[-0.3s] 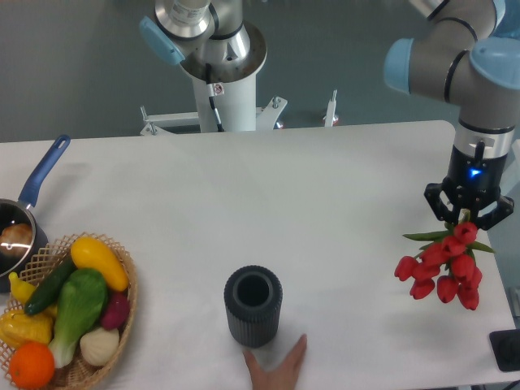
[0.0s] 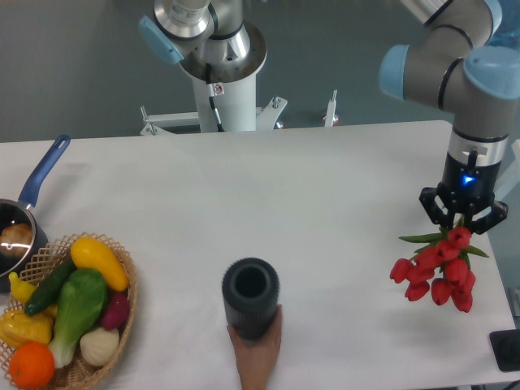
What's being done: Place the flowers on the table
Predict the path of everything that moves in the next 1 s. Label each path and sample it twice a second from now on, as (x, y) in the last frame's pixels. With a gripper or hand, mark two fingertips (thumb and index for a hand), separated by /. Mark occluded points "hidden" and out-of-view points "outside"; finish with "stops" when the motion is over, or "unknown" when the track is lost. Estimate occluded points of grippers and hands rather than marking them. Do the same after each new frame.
red tulip bouquet: (440, 266) (413, 271) (376, 276)
dark ribbed vase: (250, 298) (212, 270) (212, 270)
robot gripper: (451, 228)/(469, 232) (424, 237)/(441, 241) (389, 243)/(421, 254)
human hand: (229, 327)/(279, 306) (196, 300)/(245, 279) outside

